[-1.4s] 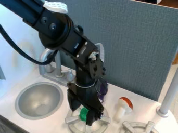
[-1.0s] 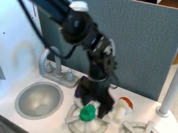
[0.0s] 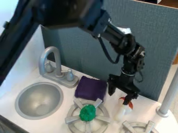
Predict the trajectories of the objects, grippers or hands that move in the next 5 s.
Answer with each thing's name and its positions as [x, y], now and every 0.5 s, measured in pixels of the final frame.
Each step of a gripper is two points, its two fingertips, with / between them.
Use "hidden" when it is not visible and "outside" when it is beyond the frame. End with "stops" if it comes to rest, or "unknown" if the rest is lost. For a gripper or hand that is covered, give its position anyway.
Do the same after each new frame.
red and white toy mushroom: [123, 109] [125, 110] [127, 110] [126, 110] [117, 94] [86, 95] [69, 97] [56, 102] [53, 108] [54, 114] [55, 117]
black robot gripper: [111, 95]/[125, 104] [116, 101]/[130, 109] [121, 105]/[133, 112] [120, 105]/[131, 111] [110, 90]/[122, 94] [79, 88]/[91, 95] [63, 91]/[74, 97] [50, 96]/[60, 102] [47, 100]/[59, 107] [47, 104]/[60, 111] [47, 106]/[61, 114]

